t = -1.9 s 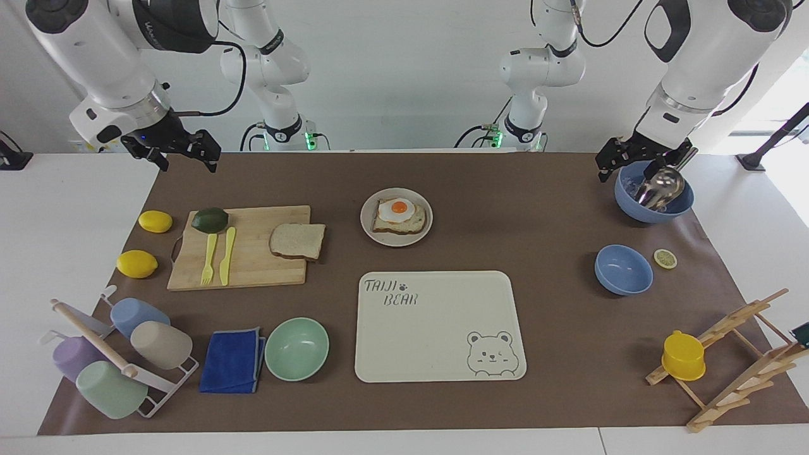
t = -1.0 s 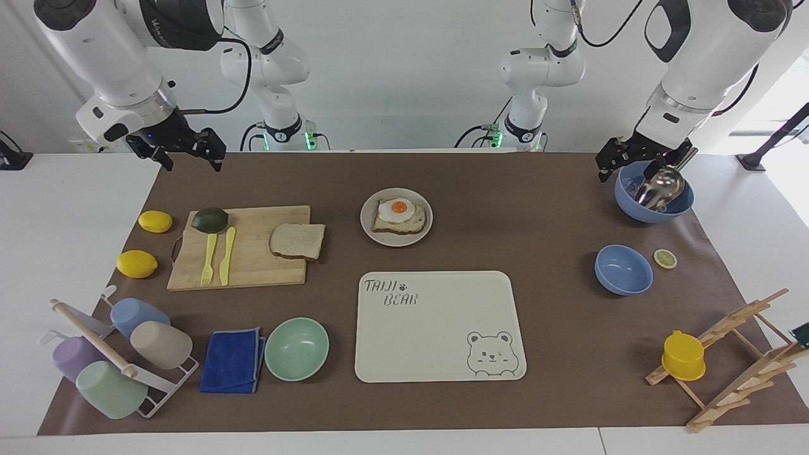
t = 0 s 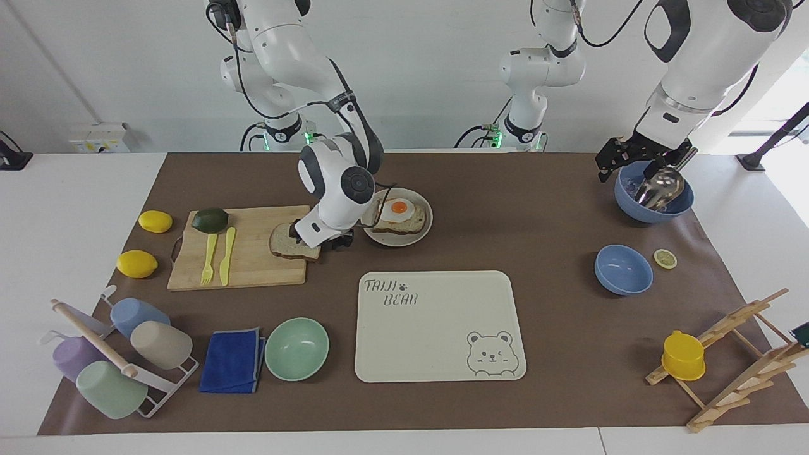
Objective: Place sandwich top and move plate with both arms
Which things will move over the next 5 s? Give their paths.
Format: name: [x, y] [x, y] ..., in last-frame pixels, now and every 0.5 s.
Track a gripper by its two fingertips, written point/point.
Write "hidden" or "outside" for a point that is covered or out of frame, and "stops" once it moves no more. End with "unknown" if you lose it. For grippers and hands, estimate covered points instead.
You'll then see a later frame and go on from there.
plain bread slice: [296, 241] [296, 241] [300, 239] [342, 230] [380, 213] [390, 213] stops
robot's left gripper: [603, 181]/[645, 179] [603, 181]/[645, 179] [603, 181]/[645, 179] [603, 181]/[645, 179] [603, 181]/[645, 179] [603, 181]/[645, 179] [603, 181]/[645, 178] [591, 180]/[632, 179] [517, 196]/[553, 197] [454, 209]/[484, 213] [429, 218]/[453, 221]
robot's right gripper: [296, 240]/[329, 246] [293, 239]/[322, 243] [303, 238]/[309, 238] [365, 215]/[368, 214] [395, 201]/[398, 201] [400, 207]/[418, 206] [341, 219]/[378, 223] [230, 193]/[273, 197] [185, 172]/[229, 175] stops

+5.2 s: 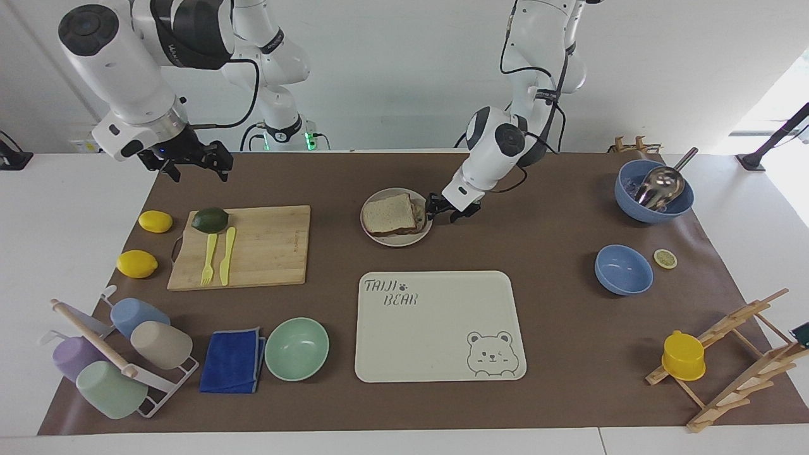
plain bread slice: [391, 214] [391, 214] [390, 214] [397, 222] [419, 239] [451, 298] [450, 315] stops
round beige plate: [397, 217] [397, 217] [396, 217] [404, 224] [427, 240] [458, 298] [457, 315] stops
bread slice with fried egg: [398, 216] [398, 216] [398, 217] [406, 225] [428, 242] [459, 298] [458, 314] stops
robot's left gripper: [427, 219]/[448, 221] [421, 216]/[439, 218] [423, 217]/[429, 218] [429, 219]/[429, 219] [461, 236]/[462, 236] [495, 290]/[496, 290] [492, 306]/[493, 306] [491, 306]/[505, 305] [567, 271]/[599, 266] [611, 188]/[650, 184] [618, 168]/[658, 165]

